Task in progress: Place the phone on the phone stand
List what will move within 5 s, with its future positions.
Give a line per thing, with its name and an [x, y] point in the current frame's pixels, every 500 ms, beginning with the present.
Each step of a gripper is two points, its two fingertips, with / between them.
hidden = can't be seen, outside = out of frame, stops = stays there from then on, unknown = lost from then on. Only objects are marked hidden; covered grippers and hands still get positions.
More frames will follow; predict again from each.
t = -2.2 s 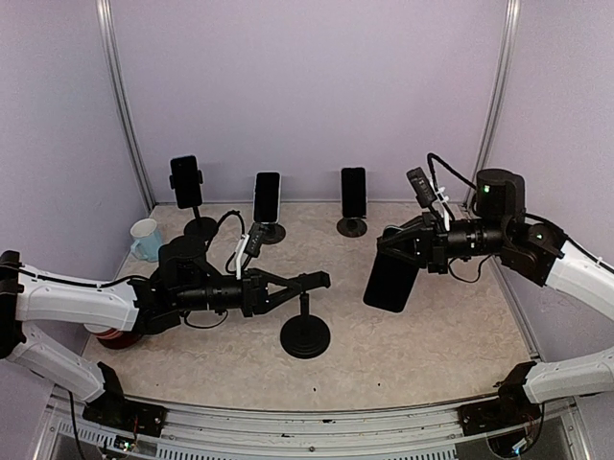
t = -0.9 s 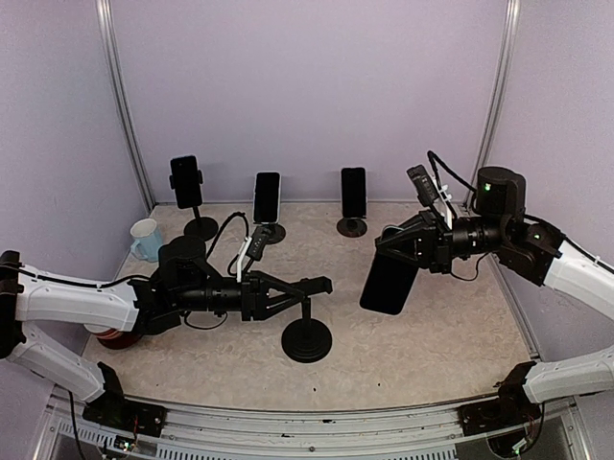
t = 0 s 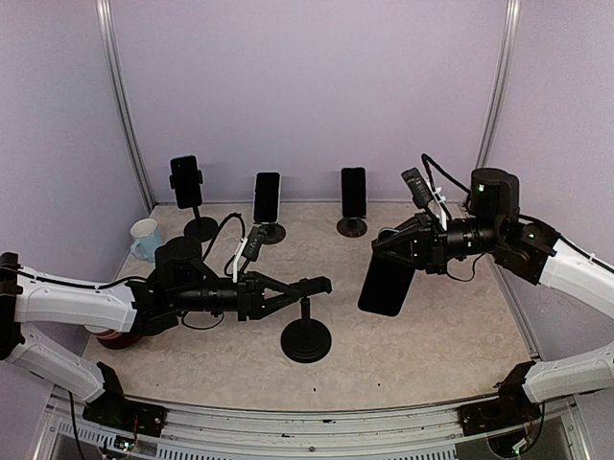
black smartphone: [388, 272] [386, 273] [373, 273] [345, 282] [335, 273] [332, 268] [329, 270] [328, 279] [328, 286] [328, 292] [326, 294]
black clamp phone stand with round base: [307, 324] [307, 324] [312, 330] [323, 326] [335, 301] [330, 313] [331, 321] stops
robot's left gripper: [294, 292]/[298, 296] [294, 292]/[297, 295] [303, 294]/[304, 297] [313, 290]/[313, 295] [318, 262]/[318, 267] [318, 279]/[317, 284] [317, 285]/[315, 291] stops
robot's right gripper: [375, 249]/[374, 247] [373, 250]/[373, 248] [358, 253]/[357, 250] [326, 264]/[323, 261] [316, 253]/[313, 251] [317, 248]/[313, 245] [315, 250]/[311, 247] [312, 260]/[309, 257] [313, 268]/[310, 265] [314, 273]/[310, 270] [312, 275]/[309, 273]

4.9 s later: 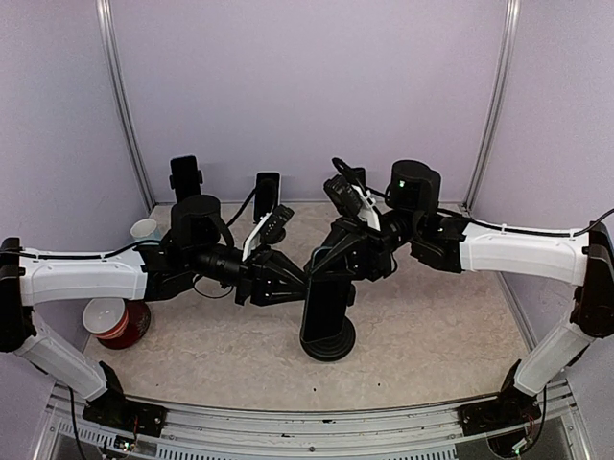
black smartphone: [326, 293] [325, 295] [325, 286] [325, 287] [326, 287] [333, 285] [335, 285] [334, 285] [331, 286] [329, 287] [340, 277]
black clamp phone stand with round base: [328, 325] [327, 324] [321, 316] [320, 317] [319, 315] [320, 314] [321, 315] [321, 317] [320, 318] [319, 318] [333, 310]
robot's left gripper: [314, 286]/[311, 292] [313, 286]/[311, 292] [313, 278]/[312, 284] [313, 279]/[312, 285] [311, 276]/[311, 282] [308, 273]/[307, 278] [306, 274]/[306, 279] [306, 274]/[305, 278] [306, 276]/[305, 280] [305, 276]/[305, 281] [301, 249]/[295, 269]
robot's right gripper: [312, 275]/[309, 273] [311, 278]/[308, 275] [312, 268]/[309, 265] [313, 272]/[311, 269] [314, 271]/[312, 268] [323, 271]/[321, 269] [323, 270]/[321, 268] [321, 268]/[319, 267] [314, 270]/[313, 268] [311, 269]/[309, 268] [311, 280]/[310, 279]

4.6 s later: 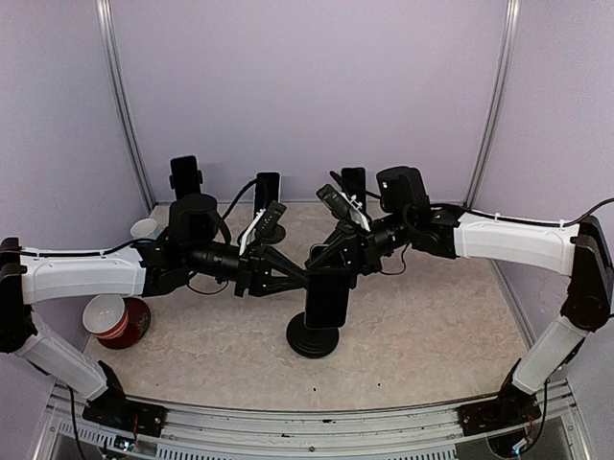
black smartphone: [328, 287] [344, 274] [360, 261] [380, 246] [388, 242] stops
black clamp phone stand with round base: [319, 318] [339, 307] [360, 296] [379, 281] [386, 276] stops
robot's left gripper: [305, 276]/[304, 281] [300, 245]/[294, 268] [299, 242]/[292, 266] [299, 241]/[292, 266] [299, 241]/[292, 265] [298, 240]/[292, 264] [296, 237]/[290, 262] [295, 236]/[290, 261] stops
robot's right gripper: [311, 269]/[309, 268] [312, 280]/[311, 279] [336, 249]/[336, 248] [370, 223]/[371, 222] [374, 222]/[374, 221] [376, 218]/[381, 212] [382, 202]/[402, 194] [378, 197]/[414, 199] [367, 202]/[411, 210] [375, 217]/[420, 225] [381, 218]/[414, 225]

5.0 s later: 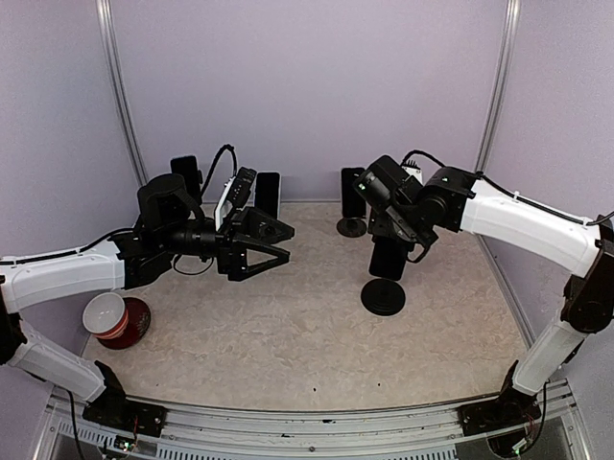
black smartphone: [391, 245] [405, 230] [419, 213] [427, 196] [429, 182] stops
black clamp phone stand with round base: [387, 278] [399, 263] [412, 245] [418, 227] [419, 211] stops
robot's right gripper: [381, 218]/[414, 224] [388, 207]/[420, 210] [409, 185]/[439, 186] [412, 172]/[438, 173] [419, 157]/[443, 159] [420, 161]/[443, 163] [421, 161]/[444, 164] [420, 161]/[443, 163] [418, 160]/[442, 163] [414, 153]/[443, 157] [429, 140]/[462, 144]

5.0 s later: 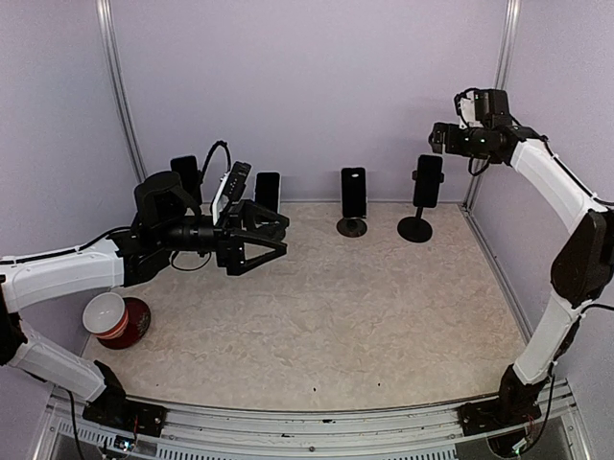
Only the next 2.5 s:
robot's left gripper: [288, 222]/[285, 249] [278, 203]/[291, 223] [259, 225]/[278, 242] [242, 246]/[262, 270] [242, 261]/[260, 287] [244, 275]/[261, 304]
robot's right gripper: [431, 140]/[464, 144] [438, 175]/[472, 176] [400, 241]/[433, 232] [357, 275]/[389, 259] [364, 289]/[395, 268] [375, 292]/[406, 271]

